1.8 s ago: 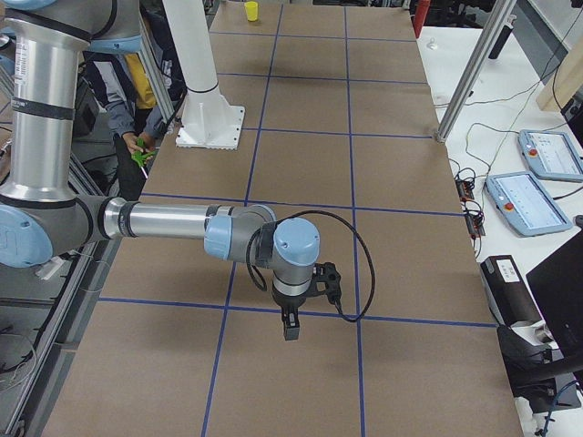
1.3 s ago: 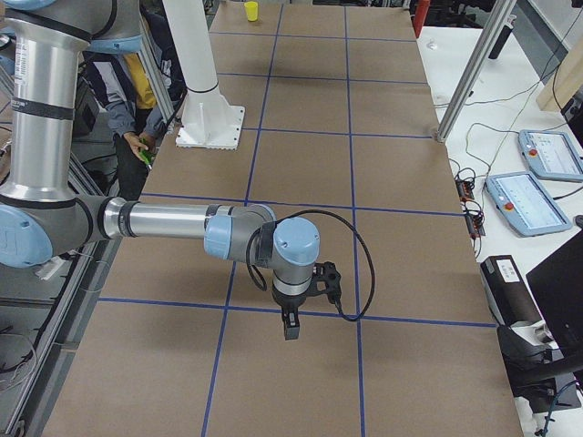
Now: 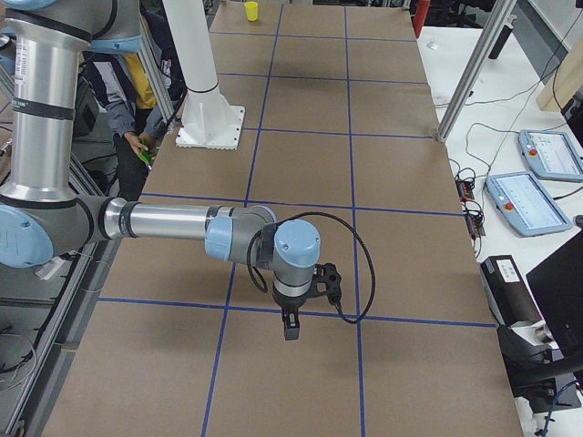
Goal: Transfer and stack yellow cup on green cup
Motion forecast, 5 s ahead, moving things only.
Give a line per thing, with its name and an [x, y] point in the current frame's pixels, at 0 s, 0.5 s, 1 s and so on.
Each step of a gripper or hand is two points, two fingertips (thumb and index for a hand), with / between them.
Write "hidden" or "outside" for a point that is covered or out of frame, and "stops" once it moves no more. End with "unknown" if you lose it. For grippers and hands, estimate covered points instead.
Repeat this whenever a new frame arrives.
hand on the right: [140, 140]/[146, 148] [140, 140]/[146, 148] [140, 140]/[146, 148] [138, 133]/[142, 141] [124, 100]/[123, 104] [111, 66]/[104, 67] [109, 64]/[102, 67] [122, 92]/[119, 97] [144, 132]/[145, 138] [149, 139]/[152, 145] [149, 142]/[152, 148]
robot's left gripper: outside outside outside outside outside outside outside outside outside outside [256, 4]/[265, 1]
robot's right gripper: [285, 298]/[289, 332] [284, 299]/[287, 333] [278, 302]/[281, 336] [273, 304]/[276, 338] [272, 304]/[274, 339] [270, 305]/[272, 339] [271, 304]/[272, 338] [272, 302]/[274, 336] [278, 301]/[282, 335] stops

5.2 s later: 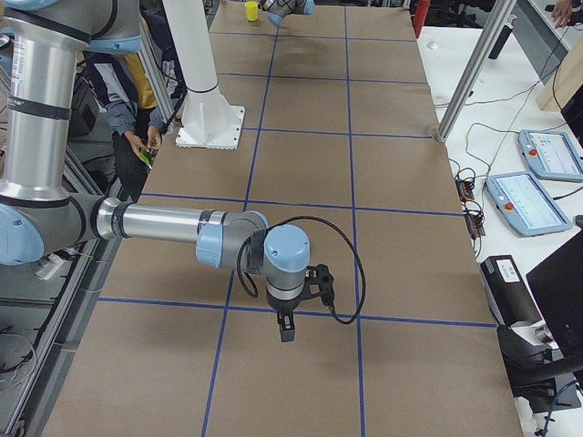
robot's left gripper: [256, 5]/[265, 2] [256, 9]/[264, 6] [252, 11]/[259, 7] [249, 12]/[255, 7] [247, 11]/[253, 6] [246, 11]/[252, 6] [245, 10]/[250, 5] [244, 10]/[249, 6] [244, 5]/[249, 2] outside outside

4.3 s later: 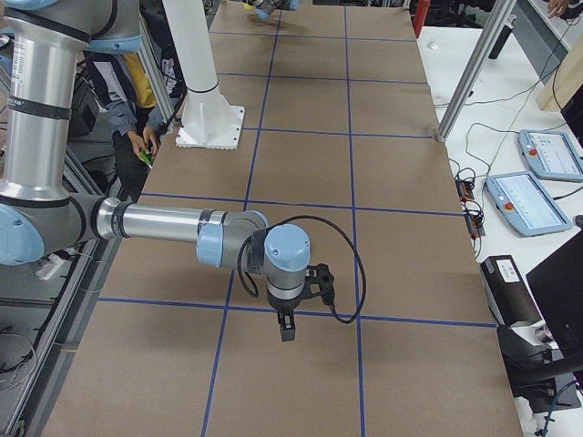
yellow cup: [250, 1] hidden hidden hidden hidden hidden [328, 9] [327, 16] [326, 27] [325, 38] [326, 44]
hand on the left: [147, 151]/[143, 160] [143, 150]/[140, 158] [140, 148]/[136, 156] [136, 147]/[133, 154] [137, 149]/[133, 155] [137, 149]/[133, 155] [137, 149]/[133, 155] [137, 148]/[133, 155] [137, 148]/[132, 155] [137, 148]/[131, 155] outside
robot's left gripper: outside outside outside outside outside outside [328, 1]/[330, 8] [331, 19]/[326, 23] [331, 27]/[321, 28] [330, 42]/[317, 42] [331, 50]/[318, 49]
robot's right gripper: [281, 299]/[286, 333] [281, 300]/[286, 333] [285, 299]/[291, 332] [287, 298]/[294, 331] [288, 297]/[295, 330] [288, 296]/[295, 329] [292, 287]/[300, 320] [300, 274]/[309, 306] [310, 256]/[320, 288] [326, 220]/[336, 251] [347, 157]/[356, 184]

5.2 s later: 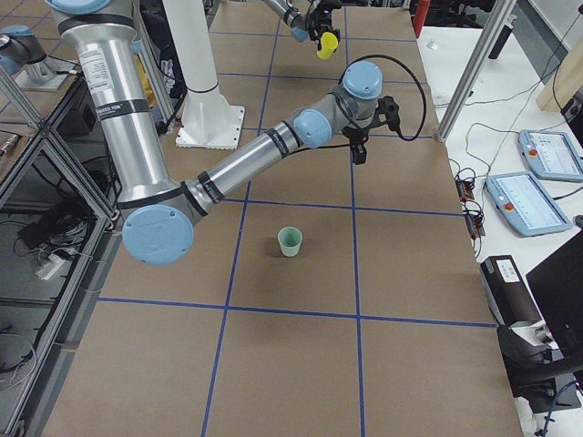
yellow cup: [327, 46] [332, 56] [337, 67] [330, 73] [325, 76] [324, 76] [323, 76] [323, 76] [323, 76] [324, 79] [328, 86]
robot's left gripper: [333, 52]/[319, 50] [342, 58]/[328, 58] [343, 68]/[328, 69] [334, 78]/[319, 79] [332, 80]/[316, 81] [331, 80]/[316, 80] [331, 80]/[316, 80] [331, 79]/[315, 80] [330, 79]/[315, 79] [329, 80]/[311, 80] [328, 80]/[308, 81]
robot's right gripper: [349, 135]/[356, 161] [338, 92]/[341, 115] [326, 71]/[327, 93] [326, 57]/[326, 77] [330, 57]/[329, 76] [331, 65]/[329, 84] [326, 71]/[325, 89] [325, 74]/[324, 89] [323, 75]/[323, 86] [324, 81]/[324, 83] [329, 89]/[329, 91]

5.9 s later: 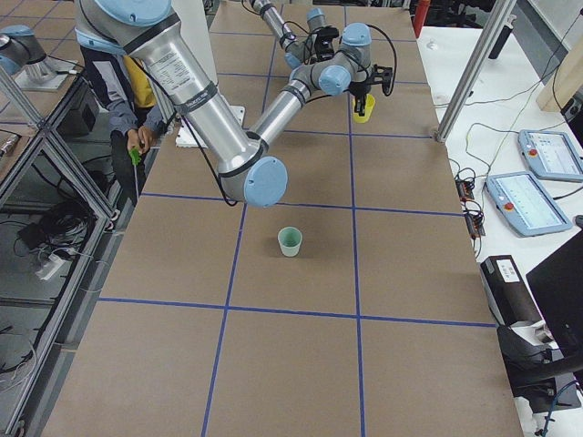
yellow cup: [363, 108] [368, 130] [365, 153] [357, 174] [349, 194] [337, 210] [320, 221] [308, 228] [301, 232] [293, 236] [290, 239]
hand on the left: [139, 148]/[132, 154] [138, 147]/[131, 153] outside outside [143, 145]/[137, 152] [140, 140]/[134, 147] [135, 130]/[130, 139] stops
hand on the right: [141, 144]/[145, 152] [141, 143]/[144, 151] outside outside outside outside [156, 119]/[159, 126] outside outside outside outside
robot's left gripper: [346, 76]/[326, 79] [369, 61]/[353, 68] [378, 36]/[366, 45] [366, 15]/[357, 25] outside/[341, 7] outside/[327, 2] outside stops
robot's right gripper: [366, 120]/[366, 121] [370, 145]/[370, 146] [365, 161]/[365, 162] [359, 180]/[359, 181] [351, 203]/[352, 204] [335, 225]/[335, 227] [318, 232]/[318, 234] [302, 236]/[302, 237] [296, 237]/[296, 238] [295, 237]/[295, 239] [295, 229]/[296, 243]

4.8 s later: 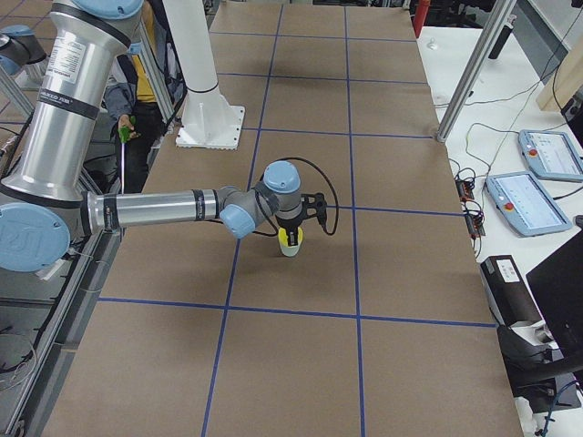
robot's left gripper: outside/[323, 1] outside/[322, 1] outside/[321, 1] outside/[320, 1] outside/[318, 2] outside stops
robot's right gripper: [294, 233]/[295, 242] [297, 223]/[299, 248] [309, 240]/[313, 268] [301, 271]/[304, 302] [293, 284]/[293, 316] stops

